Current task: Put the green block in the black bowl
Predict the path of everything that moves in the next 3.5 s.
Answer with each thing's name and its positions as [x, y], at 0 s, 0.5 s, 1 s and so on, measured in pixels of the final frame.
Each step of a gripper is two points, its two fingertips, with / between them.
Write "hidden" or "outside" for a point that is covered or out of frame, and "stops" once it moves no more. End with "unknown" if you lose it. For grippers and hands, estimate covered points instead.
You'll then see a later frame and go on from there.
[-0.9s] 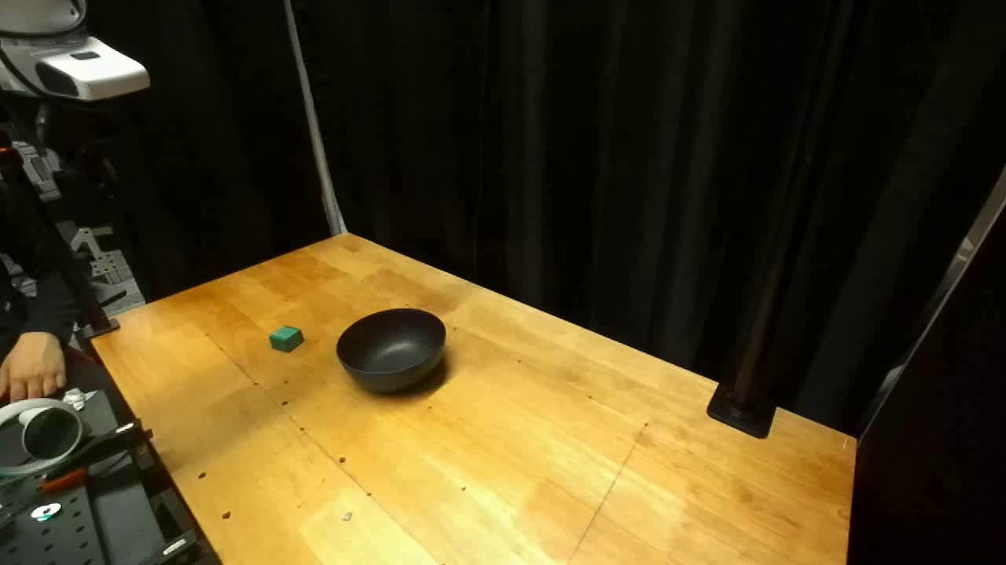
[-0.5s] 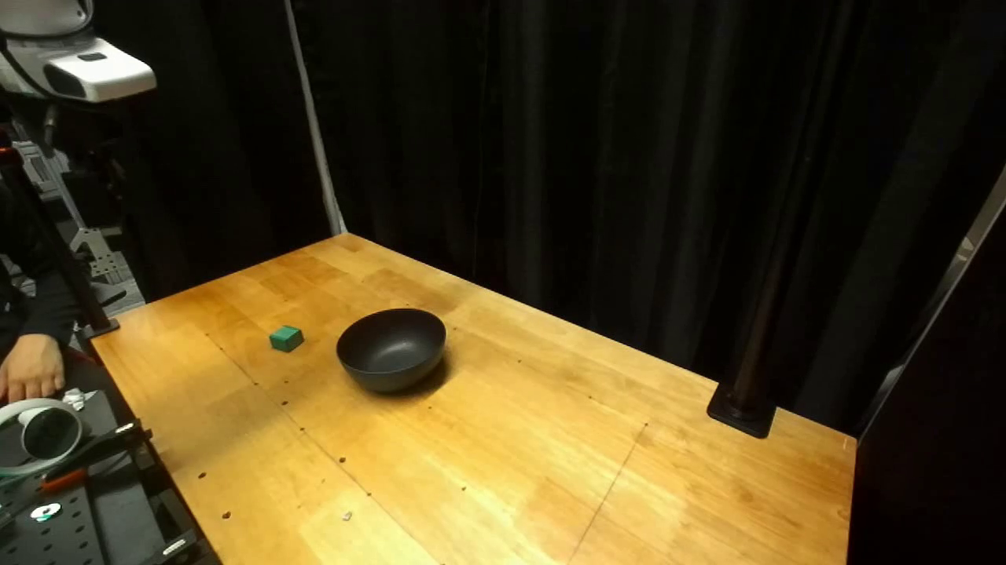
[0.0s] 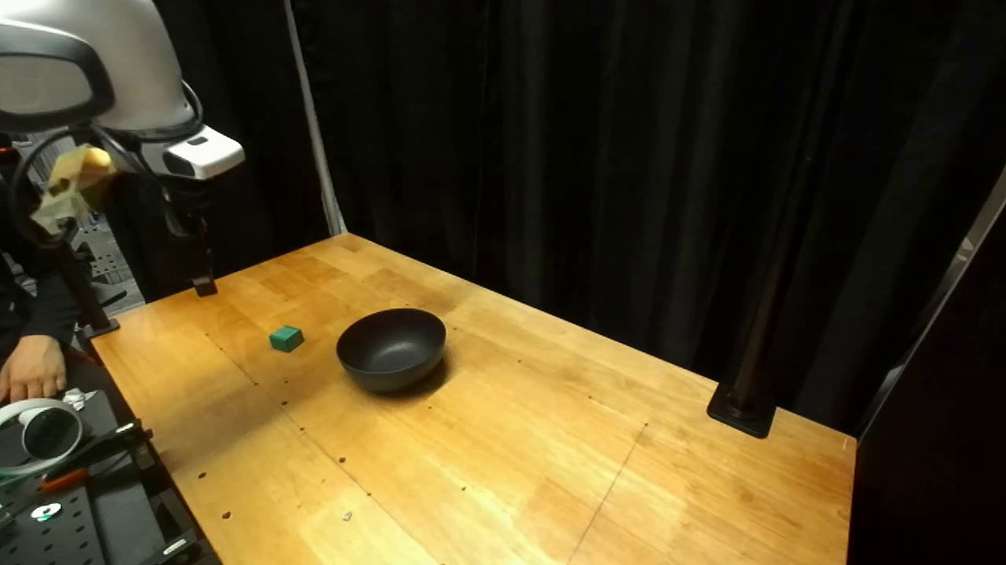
green block: [286, 339] [286, 339] [286, 339] [286, 339] [287, 340] [288, 321] [321, 324] [372, 342]
gripper: [212, 294]/[207, 260] [264, 337]/[250, 308] [303, 364]/[284, 341] [306, 357]/[295, 342] [304, 361]/[293, 342] [295, 338]/[291, 327] [334, 299]/[329, 290] [384, 309]/[381, 300]

